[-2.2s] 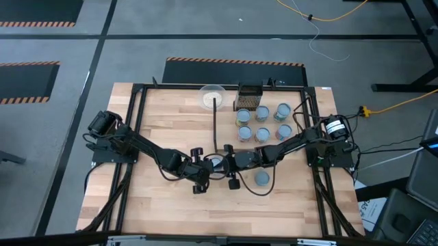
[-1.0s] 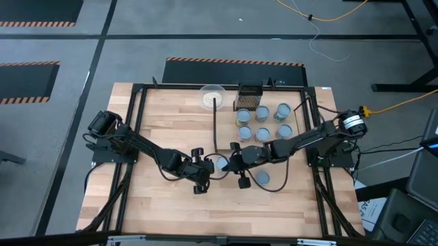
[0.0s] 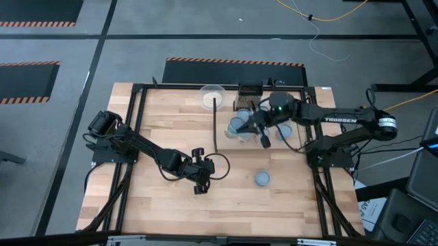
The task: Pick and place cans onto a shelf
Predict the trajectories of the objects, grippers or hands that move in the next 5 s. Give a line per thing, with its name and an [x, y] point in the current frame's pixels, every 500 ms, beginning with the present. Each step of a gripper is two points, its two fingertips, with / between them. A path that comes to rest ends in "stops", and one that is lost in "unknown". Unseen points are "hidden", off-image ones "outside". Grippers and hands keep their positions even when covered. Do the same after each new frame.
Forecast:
blue-lidded can with printed label: [235, 127] [232, 125] [228, 122] [226, 120] stops
robot's right gripper: [237, 132]/[237, 132] [230, 122]/[230, 121] [227, 121]/[227, 121] [225, 123]/[225, 122] [226, 120]/[226, 120] [226, 120]/[226, 120] [227, 121]/[226, 119] [227, 118]/[227, 116] [243, 128]/[243, 125] [264, 171]/[263, 169] [272, 182]/[271, 180]

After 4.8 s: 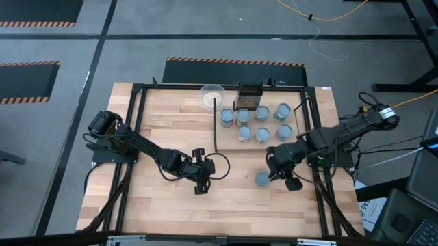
teal can with blue lid: [262, 178] [262, 178] [262, 178] [262, 178] [262, 178] [262, 178] [261, 175] [259, 164] stops
robot's right gripper: [271, 181]/[269, 178] [271, 185]/[269, 182] [270, 184]/[268, 182] [269, 184]/[268, 182] [269, 185]/[267, 182] [268, 185]/[266, 183] [263, 182]/[263, 182] [256, 168]/[256, 168] [257, 170]/[258, 168] [258, 175]/[258, 171] [259, 179]/[258, 176]

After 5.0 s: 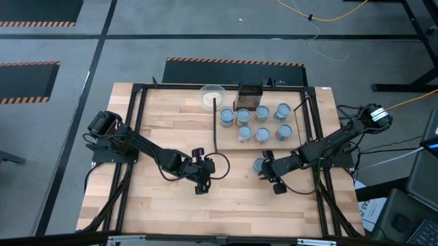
teal can with blue lid: [260, 165] [260, 165] [260, 165] [260, 165] [261, 164] [254, 172] [243, 163] [233, 142] [229, 137] stops
robot's left gripper: [213, 171]/[213, 171] [213, 171]/[213, 171] [213, 171]/[213, 171] [213, 171]/[213, 171] [213, 171]/[213, 171] [230, 178]/[230, 178] [228, 168]/[228, 168] [204, 152]/[204, 152] [202, 155]/[202, 155] stops
robot's right gripper: [259, 179]/[258, 176] [267, 176]/[266, 172] [266, 172]/[265, 169] [267, 171]/[265, 167] [265, 170]/[264, 169] [257, 179]/[257, 179] [245, 173]/[245, 172] [234, 145]/[234, 145] [227, 143]/[227, 143] stops

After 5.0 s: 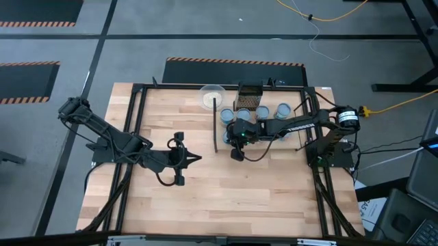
robot's left gripper: [202, 157]/[202, 157] [202, 158]/[202, 158] [202, 158]/[202, 158] [202, 158]/[202, 158] [203, 159]/[203, 159] [203, 159]/[203, 159] [209, 154]/[209, 154] [208, 126]/[208, 126] [177, 129]/[177, 129] [173, 137]/[173, 137] [172, 133]/[172, 133]
robot's right gripper: [227, 143]/[227, 142] [227, 144]/[227, 141] [227, 145]/[227, 140] [235, 135]/[236, 130] [266, 128]/[266, 123] [287, 130]/[287, 124] [294, 134]/[293, 129] stops

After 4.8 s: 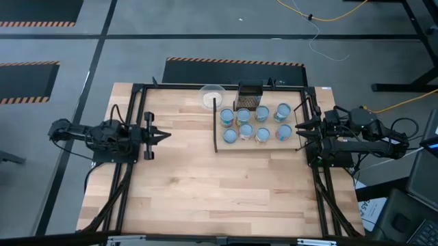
robot's right gripper: [296, 133]/[295, 127] [296, 132]/[295, 127] [299, 128]/[298, 122] [282, 133]/[282, 127] [279, 135]/[278, 130] [277, 137]/[276, 131] [278, 132]/[279, 126] [277, 132]/[277, 127] stops

